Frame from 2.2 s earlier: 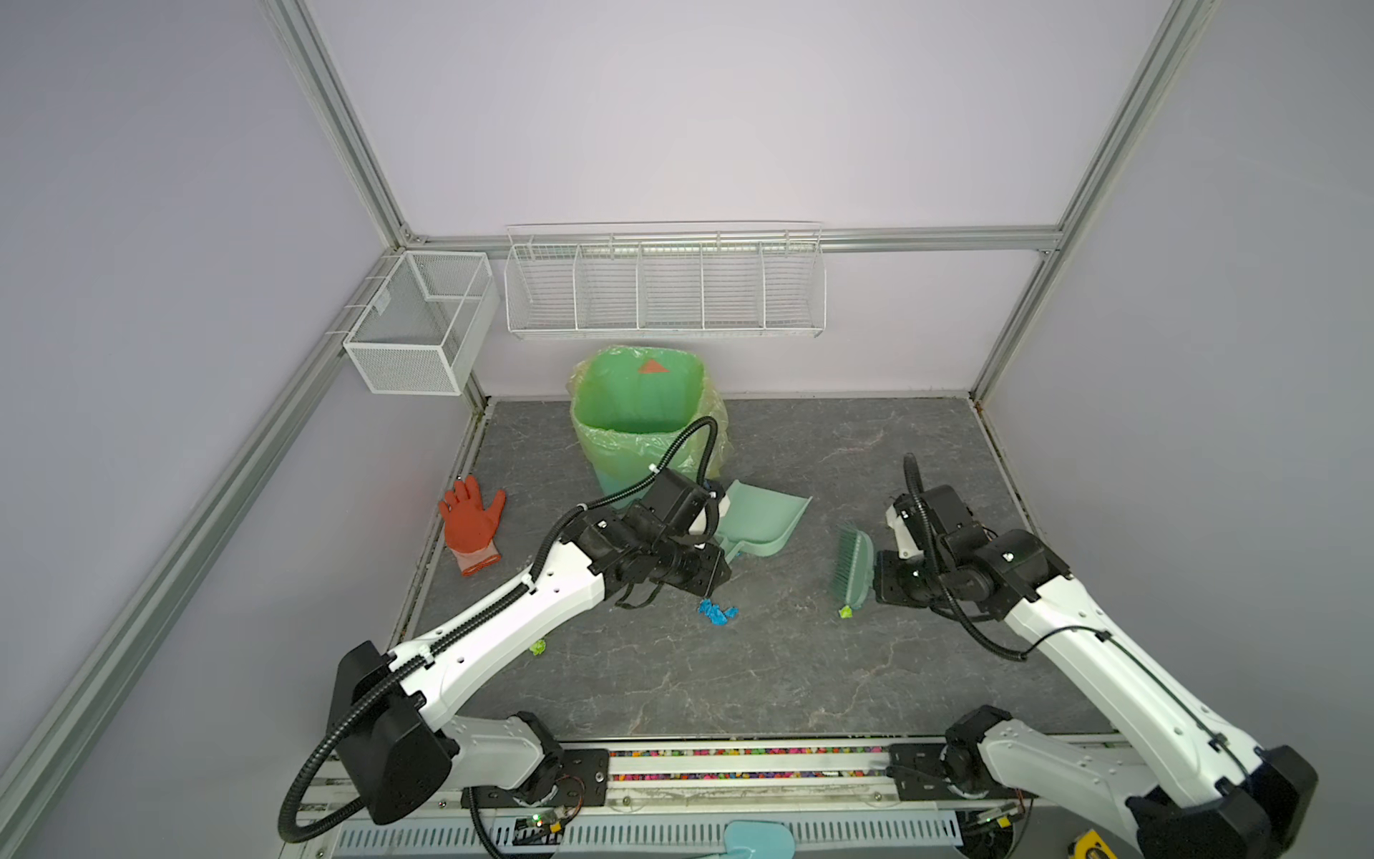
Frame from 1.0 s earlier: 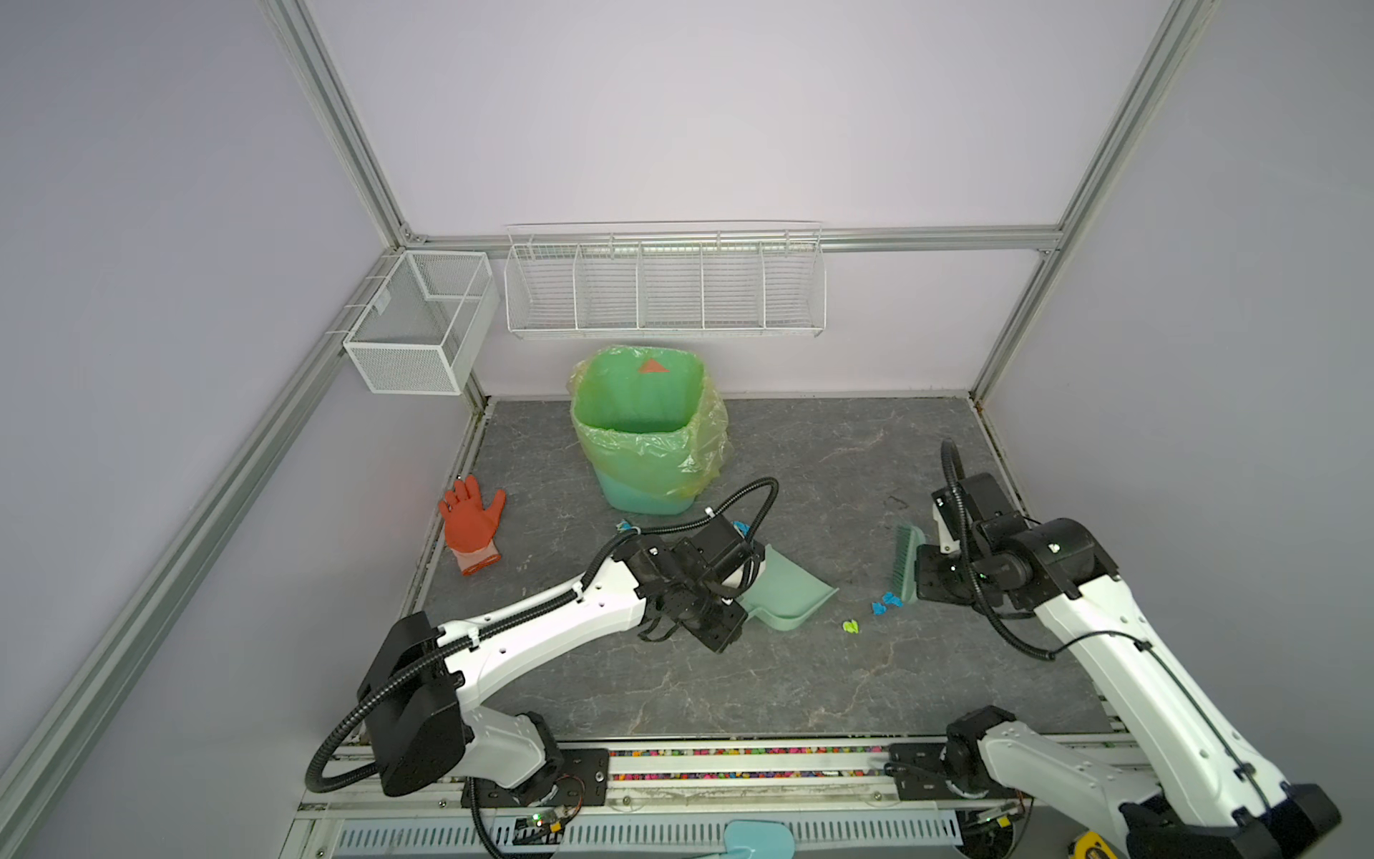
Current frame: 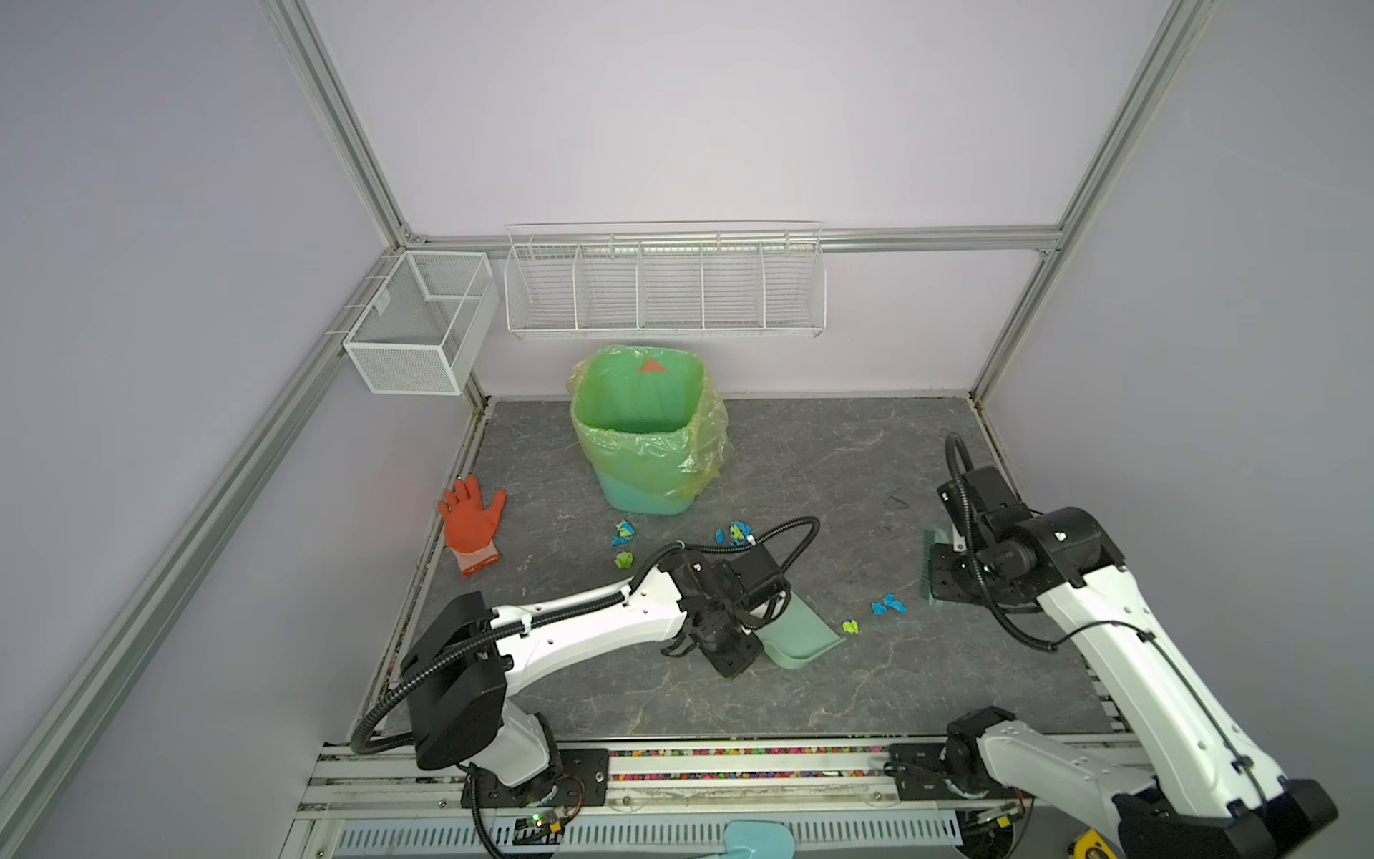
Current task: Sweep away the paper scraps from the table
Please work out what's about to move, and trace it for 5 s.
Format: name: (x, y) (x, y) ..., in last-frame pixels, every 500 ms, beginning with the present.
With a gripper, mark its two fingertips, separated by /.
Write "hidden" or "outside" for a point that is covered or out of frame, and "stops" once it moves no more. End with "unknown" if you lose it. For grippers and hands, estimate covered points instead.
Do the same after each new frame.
green dustpan: (794, 631) (807, 642) (811, 649) (818, 644) (824, 639) (825, 636) (823, 626) (821, 611) (824, 588) (833, 554) (842, 522)
green hand brush: (936, 567) (930, 582) (906, 591) (867, 602) (875, 603) (870, 607) (874, 596) (891, 575) (896, 559) stops
small lime paper scrap: (850, 627) (850, 627) (850, 627) (844, 640) (844, 643) (836, 641) (825, 630) (817, 614) (816, 591) (827, 563) (834, 530)
blue paper scrap: (887, 606) (887, 606) (882, 603) (837, 621) (819, 627) (818, 626) (814, 615) (809, 599) (809, 579) (820, 550) (825, 516)
left gripper: (758, 638)/(758, 653) (771, 644)/(771, 659) (777, 646)/(777, 661) (785, 643)/(787, 658) (789, 641)/(792, 656) (790, 640)/(792, 655) (789, 632)/(792, 647) (787, 621)/(790, 634) (787, 602)/(791, 615) (792, 580)/(797, 593) (798, 554)/(804, 567)
right gripper: (934, 563)/(934, 578) (921, 569)/(930, 584) (897, 576)/(906, 591) (875, 588)/(880, 603) (893, 597)/(895, 612) (890, 601)/(890, 616) (891, 591)/(891, 606) (903, 575)/(903, 590) (907, 563)/(906, 578) stops

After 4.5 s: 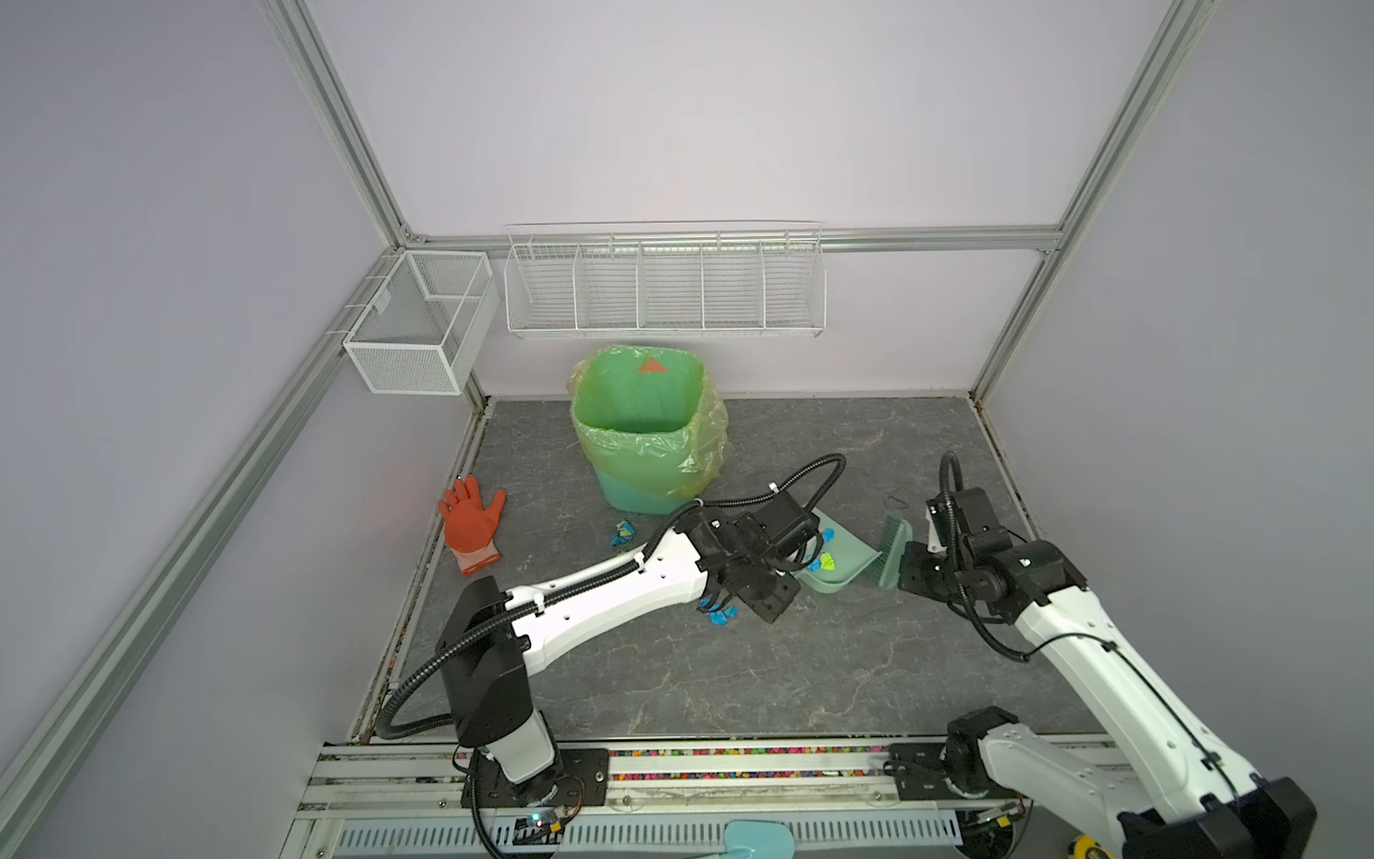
green dustpan: (833, 554) (842, 522) (842, 486) (815, 449) (779, 417) (742, 392) (705, 380) (682, 364) (653, 326) stops
green hand brush: (895, 552) (889, 552) (887, 553) (886, 554) (885, 554) (882, 552) (880, 552) (878, 552) (878, 552) (875, 549) (858, 540)
small lime paper scrap: (827, 563) (834, 530) (833, 496) (808, 460) (768, 432) (723, 414) (685, 414) hidden hidden hidden hidden
blue paper scrap: (820, 550) (825, 516) (823, 481) (797, 450) (751, 426) (709, 407) (683, 399) hidden hidden hidden hidden
left gripper: (792, 580)/(797, 593) (798, 554)/(804, 567) (798, 523)/(805, 536) (775, 486)/(784, 497) (743, 458)/(753, 470) (713, 438)/(724, 451) (688, 428)/(696, 440) (674, 409)/(682, 421) (657, 382)/(666, 395) (651, 384)/(659, 397) (650, 397)/(659, 408)
right gripper: (904, 556)/(902, 571) (901, 556)/(897, 571) (900, 559)/(895, 574) (899, 560)/(895, 575) (898, 559)/(894, 574) (897, 558)/(893, 573) (895, 558)/(891, 573) (895, 558)/(890, 573) (893, 558)/(889, 573) (891, 555)/(887, 570) (877, 550)/(872, 566)

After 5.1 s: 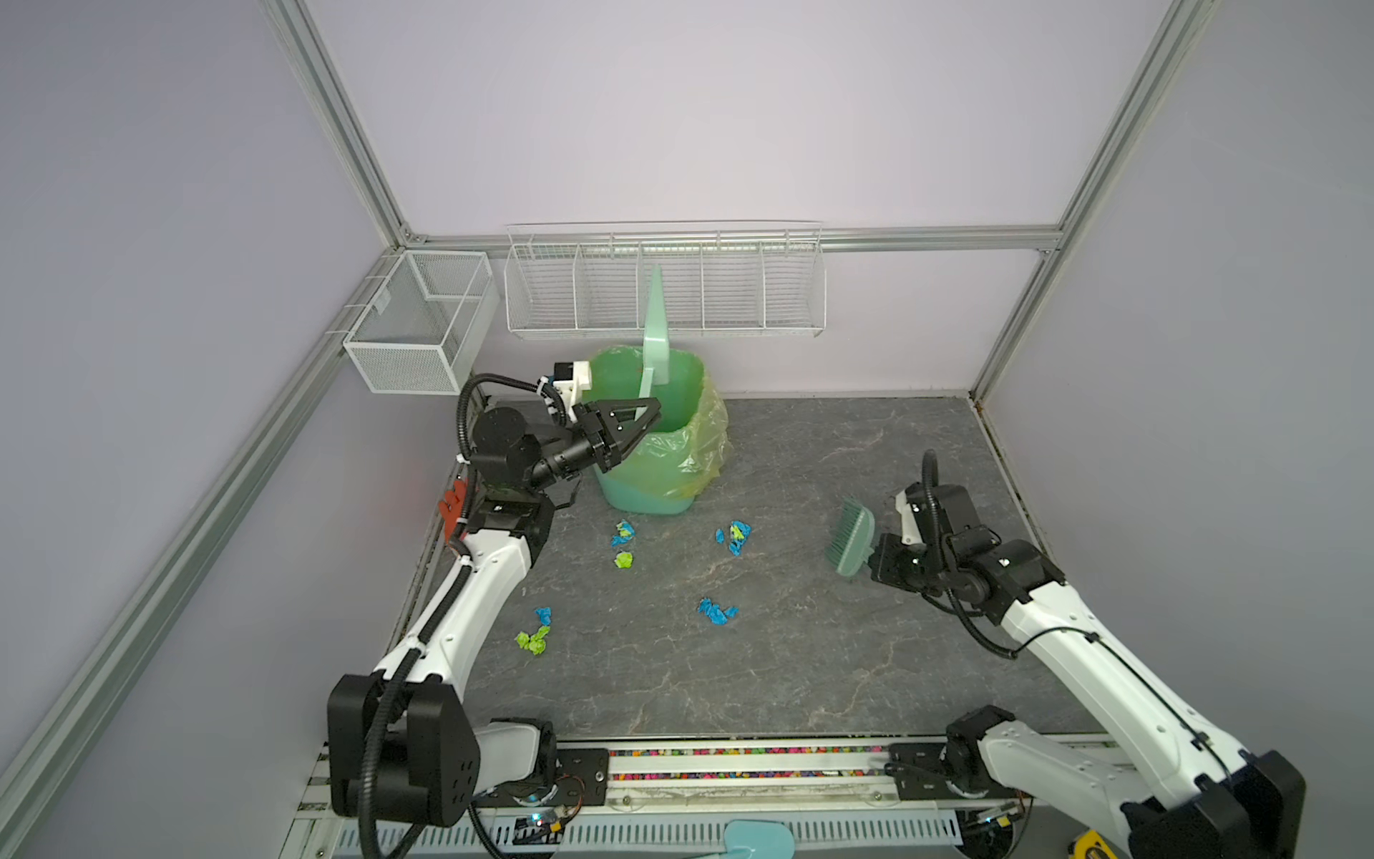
green dustpan: (655, 337) (672, 380) (666, 399) (666, 407) (682, 424) (719, 436) (745, 455) (763, 471) (768, 492) (779, 522) (788, 543)
green hand brush: (854, 539) (803, 513) (749, 511) (725, 517) (725, 520) (758, 530) (810, 541) (844, 543) (861, 543) (877, 537) (878, 527)
blue and lime scrap cluster: (734, 535) (734, 535) (734, 535) (734, 535) (734, 535) hidden hidden (833, 566) stops
left gripper: (650, 399)/(659, 410) (655, 440)/(668, 451) (646, 464)/(659, 472) (646, 470)/(659, 478) (658, 482)/(673, 493) (685, 492)/(700, 503) (709, 504)/(721, 515) (724, 516)/(737, 526) (729, 534)/(739, 545) (736, 557)/(747, 570) (745, 573)/(752, 587)
right gripper: (874, 550)/(869, 565) (827, 526)/(822, 541) (771, 515)/(766, 530) (745, 513)/(740, 528) (745, 513)/(741, 528) (777, 524)/(773, 539) (827, 538)/(823, 553) (863, 548)/(859, 563) (878, 546)/(874, 561) (892, 537)/(890, 553) (885, 522)/(886, 537)

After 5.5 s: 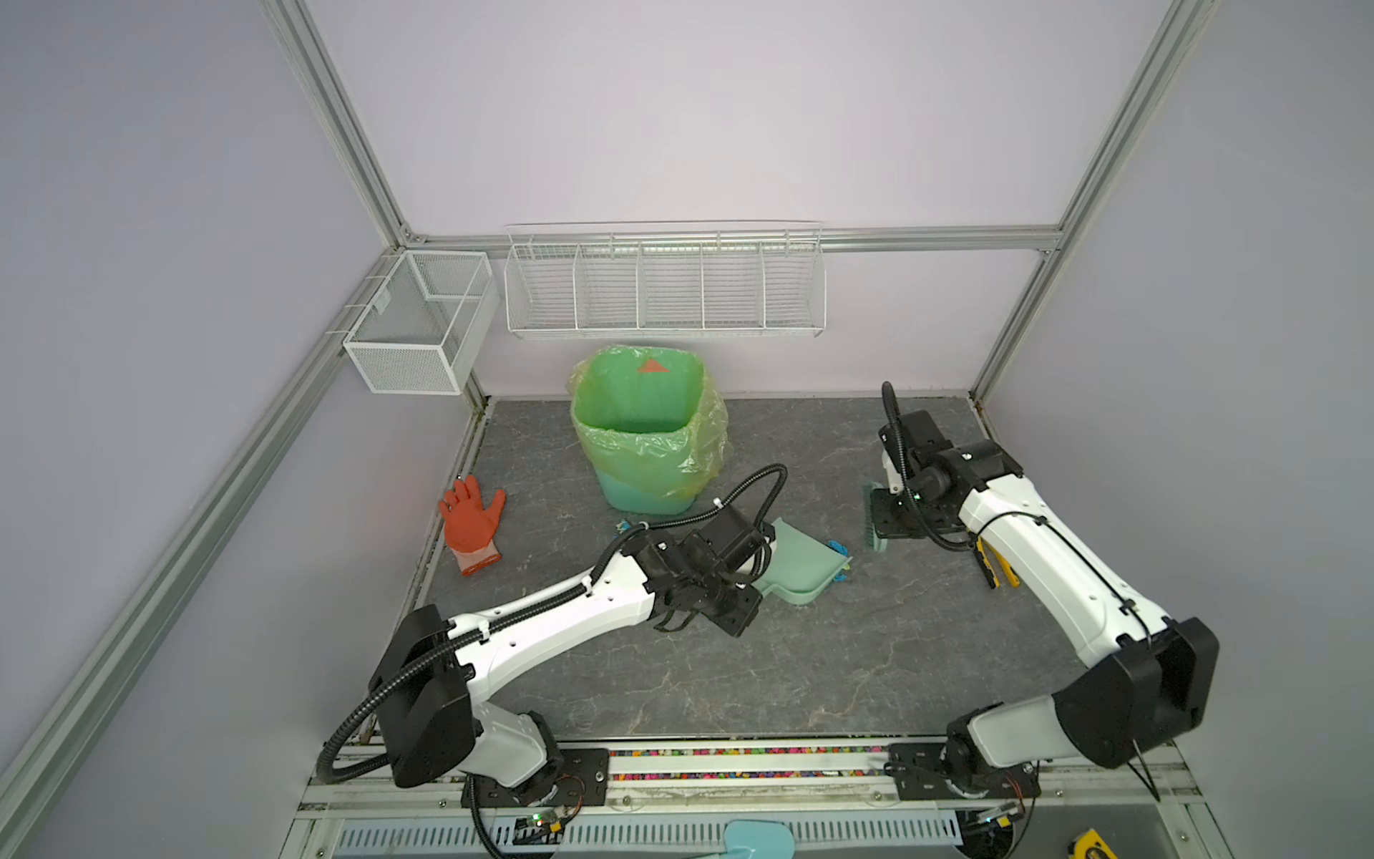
green dustpan: (797, 563) (794, 595) (797, 616) (801, 616) (805, 614) (809, 607) (808, 596) (810, 592) (811, 584) (811, 572) (811, 562)
green hand brush: (878, 515) (878, 515) (874, 509) (868, 515) (849, 527) (833, 550) (828, 561) (842, 550) (862, 537) (870, 540) (864, 522)
blue and lime scrap cluster: (835, 563) (835, 563) (835, 563) (835, 563) (831, 563) (818, 578) (804, 594) (810, 590) (813, 582) (816, 568) hidden
left gripper: (754, 588)/(758, 603) (754, 614)/(756, 629) (764, 625)/(766, 640) (770, 623)/(772, 638) (777, 619)/(781, 634) (780, 613)/(783, 628) (778, 608)/(782, 623) (779, 607)/(784, 622) (779, 605)/(784, 618) (779, 598)/(784, 611) (779, 591)/(784, 604)
right gripper: (876, 507)/(880, 522) (876, 507)/(880, 522) (872, 500)/(876, 515) (864, 502)/(868, 517) (845, 513)/(851, 526) (832, 540)/(839, 553) (837, 553)/(842, 568) (856, 548)/(857, 563) (878, 543)/(877, 558) stops

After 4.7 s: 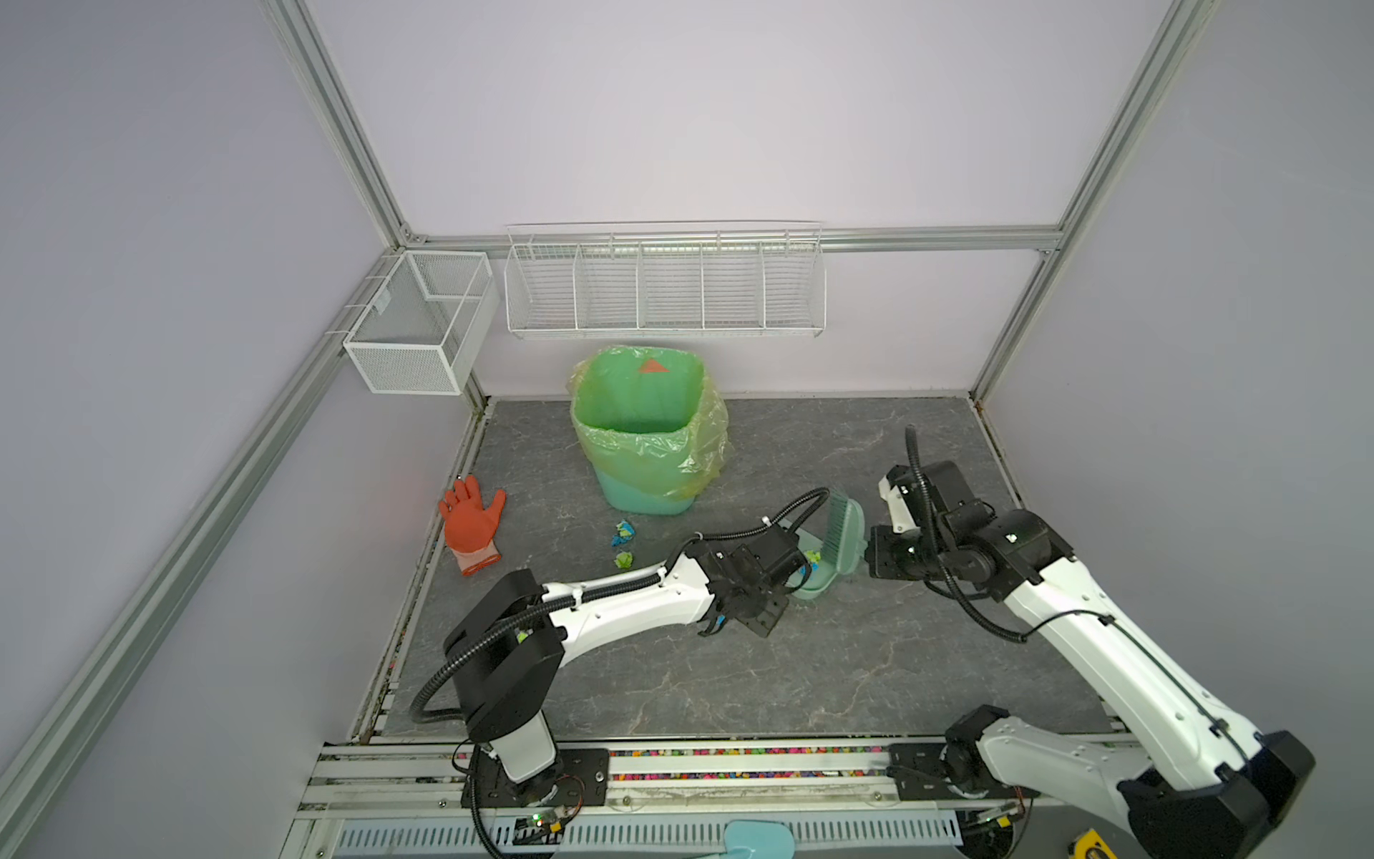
green dustpan: (809, 567) (811, 558) (822, 526) (825, 486) (799, 448) (757, 412) (712, 378) (671, 377) (658, 381) (647, 372) (637, 360)
green hand brush: (846, 537) (880, 509) (906, 535) (890, 548) (882, 551) (877, 549) stops
blue and lime scrap cluster: (807, 563) hidden hidden (801, 483) (776, 461) (738, 428) (698, 397) (654, 398) (639, 405) (633, 401) (629, 395)
left gripper: (779, 595)/(784, 608) (779, 588)/(784, 601) (786, 565)/(792, 576) (782, 534)/(792, 545) (758, 500)/(769, 511) (722, 465)/(734, 475) (686, 431)/(699, 442) (658, 427)/(671, 440) (651, 429)/(662, 440) (644, 419)/(654, 429) (637, 407)/(646, 418)
right gripper: (867, 545)/(865, 560) (900, 537)/(897, 552) (917, 552)/(912, 567) (904, 557)/(900, 572) (897, 558)/(893, 573) (894, 557)/(889, 572) stops

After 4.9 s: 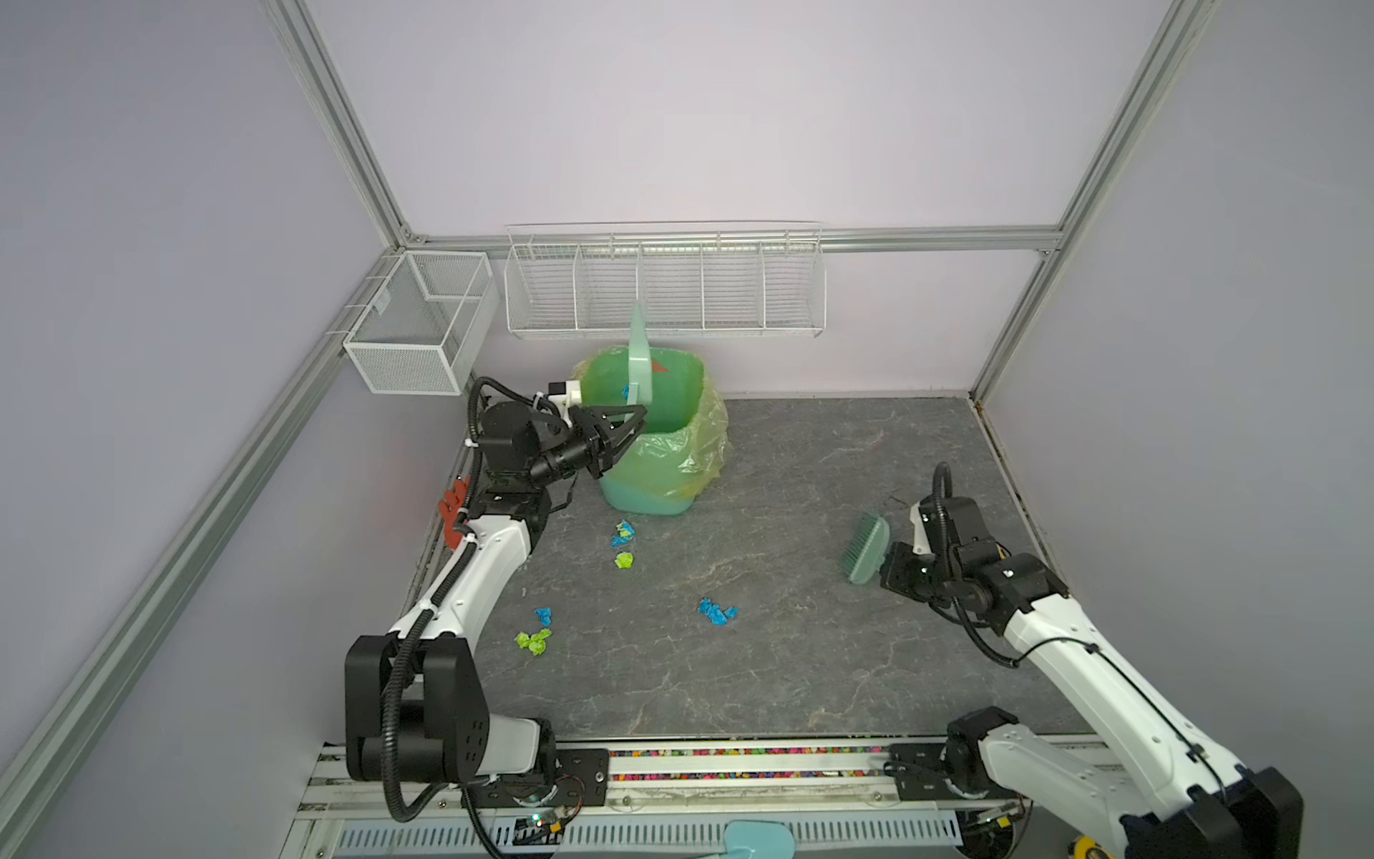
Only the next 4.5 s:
green dustpan: (638, 361) (632, 358) (627, 354) (637, 377) (640, 399) (636, 417) (629, 453) (649, 462) (669, 470) (689, 479)
green hand brush: (867, 548) (865, 547) (863, 545) (831, 535) (792, 529) (749, 540) (706, 578) (739, 573) (772, 569) (805, 565)
blue paper scrap: (717, 612) (717, 612) (717, 612) (717, 612) (717, 612) (717, 612) (717, 612) (744, 610) (770, 608) (797, 606)
left gripper: (638, 408)/(646, 419) (634, 404)/(643, 417) (631, 399)/(640, 414) (633, 425)/(644, 437) (632, 454)/(645, 463) (625, 481)/(640, 491) (618, 515)/(633, 526) (630, 523)/(645, 534) (641, 531)/(656, 542) (653, 539)/(668, 550)
right gripper: (887, 556)/(882, 571) (885, 555)/(880, 570) (882, 554)/(878, 569) (854, 545)/(849, 560) (817, 541)/(814, 556) (775, 549)/(774, 564) (728, 578)/(728, 593) (760, 571)/(759, 586) (792, 565)/(791, 580) (824, 558)/(822, 573)

